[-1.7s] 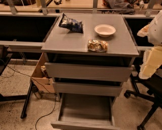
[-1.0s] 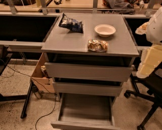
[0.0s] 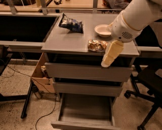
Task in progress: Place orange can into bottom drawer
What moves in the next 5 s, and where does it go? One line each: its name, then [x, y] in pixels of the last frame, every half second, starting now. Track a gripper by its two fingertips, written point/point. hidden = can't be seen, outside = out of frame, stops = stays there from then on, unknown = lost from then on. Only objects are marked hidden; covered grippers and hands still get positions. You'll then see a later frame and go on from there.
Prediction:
crumpled orange can: [98, 46] [98, 46] [98, 46] [98, 46] [98, 46] [98, 46] [98, 46] [98, 46] [104, 46] [112, 46] [119, 47]
robot gripper with yellow fingers: [105, 66]/[107, 29] [94, 61]/[98, 28] [84, 55]/[89, 27] [78, 52]/[85, 27] [82, 53]/[88, 29] [86, 54]/[91, 30] [90, 55]/[94, 32] [95, 56]/[98, 37] [103, 55]/[105, 41] [112, 55]/[113, 43] [119, 57]/[120, 44]

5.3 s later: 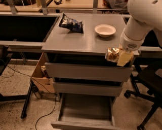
crumpled orange can: [119, 55] [116, 65] [110, 70] [109, 75] [113, 82] [117, 90] [114, 97] [108, 98] [103, 97] [99, 96] [97, 98]
robot gripper with yellow fingers: [120, 66]/[121, 51] [116, 74]/[117, 60] [110, 79]/[111, 66] [109, 83]/[111, 71] [112, 90]/[114, 78] [116, 98]/[118, 87] [114, 105]/[116, 93] [109, 106]/[110, 95] [103, 104]/[104, 94] [99, 103]/[100, 93] [97, 104]/[98, 94]

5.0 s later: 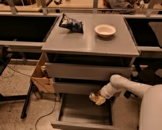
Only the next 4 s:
crumpled orange can: [97, 98] [96, 102] [94, 106] [94, 107] [94, 108] [94, 109] [93, 108] [105, 119] [105, 119]
robot gripper with yellow fingers: [97, 104]/[98, 94] [96, 108]/[96, 98] [95, 112]/[95, 102] [95, 113]/[95, 103] [95, 114]/[94, 104] [95, 115]/[94, 104] [94, 114]/[94, 103] [97, 120]/[93, 97] [97, 121]/[93, 97]

